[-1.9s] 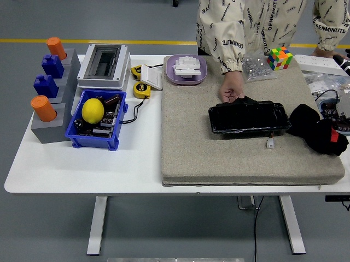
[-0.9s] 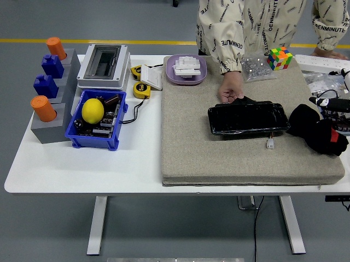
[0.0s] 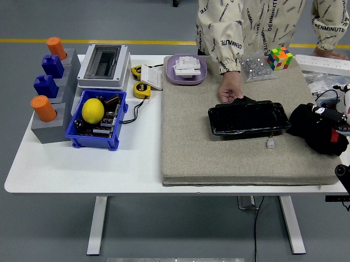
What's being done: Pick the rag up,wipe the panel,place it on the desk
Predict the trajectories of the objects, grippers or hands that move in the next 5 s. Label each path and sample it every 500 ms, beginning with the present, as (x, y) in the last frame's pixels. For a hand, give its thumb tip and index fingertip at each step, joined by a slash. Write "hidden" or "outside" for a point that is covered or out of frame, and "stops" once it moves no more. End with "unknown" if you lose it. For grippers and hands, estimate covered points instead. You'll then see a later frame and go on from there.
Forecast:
black rag: (318, 130) (318, 130) (318, 130) (318, 130) (318, 130) (318, 130) (317, 131) (318, 133) (322, 129) (323, 121) (314, 113)
robot hand: (308, 105)/(334, 87) (304, 116)/(327, 99) (300, 125)/(321, 107) (297, 129)/(317, 113) (295, 133)/(318, 116) (293, 131)/(318, 116) (297, 135)/(320, 118) (299, 136)/(321, 119) (305, 133)/(326, 115) (309, 125)/(330, 106) (299, 118)/(320, 100)

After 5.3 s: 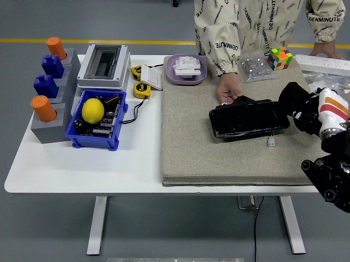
black rag: (305, 109) (288, 109) (265, 110) (243, 114) (222, 121) (218, 122) (233, 117) (252, 113) (273, 112) (292, 114) (302, 115)
robot hand: (290, 114)/(309, 97) (273, 115)/(291, 97) (252, 118)/(268, 97) (230, 123)/(243, 100) (210, 131)/(220, 106) (207, 132)/(216, 107) (221, 126)/(231, 102) (240, 121)/(254, 97) (259, 119)/(275, 97) (278, 121)/(294, 99) (287, 122)/(306, 102)

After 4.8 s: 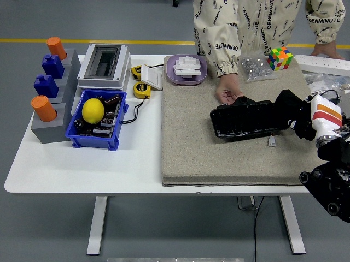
black rag: (300, 115) (305, 116) (303, 115) (291, 114) (269, 114) (247, 119) (227, 126) (217, 133) (219, 130) (230, 122) (248, 117)
robot hand: (285, 122)/(304, 102) (290, 122)/(309, 102) (289, 122)/(307, 101) (277, 121)/(294, 100) (256, 122)/(270, 100) (234, 128)/(245, 104) (215, 136)/(224, 111) (206, 144)/(212, 118) (209, 140)/(215, 114) (219, 132)/(227, 106) (235, 126)/(245, 102)

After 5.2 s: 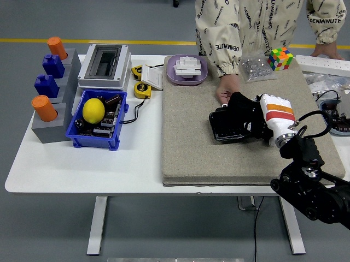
black rag: (255, 116) (283, 115) (298, 118) (306, 120) (302, 117) (288, 113) (269, 112) (248, 114) (228, 123) (213, 132) (216, 129)
robot hand: (241, 125)/(252, 102) (270, 122)/(283, 100) (284, 126)/(298, 104) (293, 128)/(306, 106) (289, 125)/(303, 102) (276, 121)/(289, 98) (257, 119)/(269, 96) (237, 123)/(247, 98) (218, 133)/(225, 107) (205, 142)/(209, 115) (207, 139)/(212, 113)

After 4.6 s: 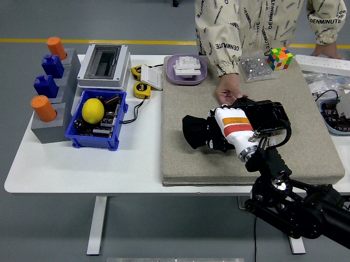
black rag: (211, 133) (217, 128) (230, 122) (247, 119) (276, 116) (299, 118) (313, 119) (325, 116) (324, 124) (323, 131) (322, 136)
robot hand: (203, 143)/(207, 116) (208, 138)/(213, 112) (220, 133)/(227, 106) (236, 129)/(244, 104) (264, 123)/(275, 100) (286, 126)/(300, 103) (301, 128)/(316, 105) (313, 124)/(329, 102) (311, 130)/(330, 111) (309, 135)/(330, 118) (307, 141)/(329, 123)

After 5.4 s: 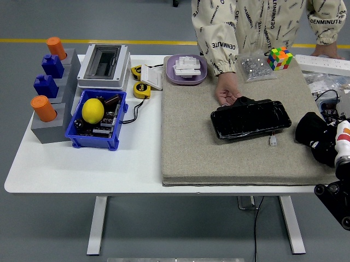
robot hand: (307, 143)/(328, 126) (304, 142)/(326, 124) (301, 138)/(325, 123) (300, 137)/(326, 122) (301, 137)/(327, 122) (300, 138)/(326, 123) (299, 135)/(325, 121) (299, 135)/(325, 119) (298, 134)/(323, 117) (300, 129)/(324, 112) (306, 126)/(331, 108)
human hand on the right: (312, 55)/(335, 59) (312, 55)/(335, 59) (312, 55)/(335, 59) (313, 55)/(335, 59) (314, 55)/(335, 59) (313, 51)/(334, 58) (313, 52)/(334, 58) (316, 56)/(334, 59) (318, 56)/(335, 59) stops

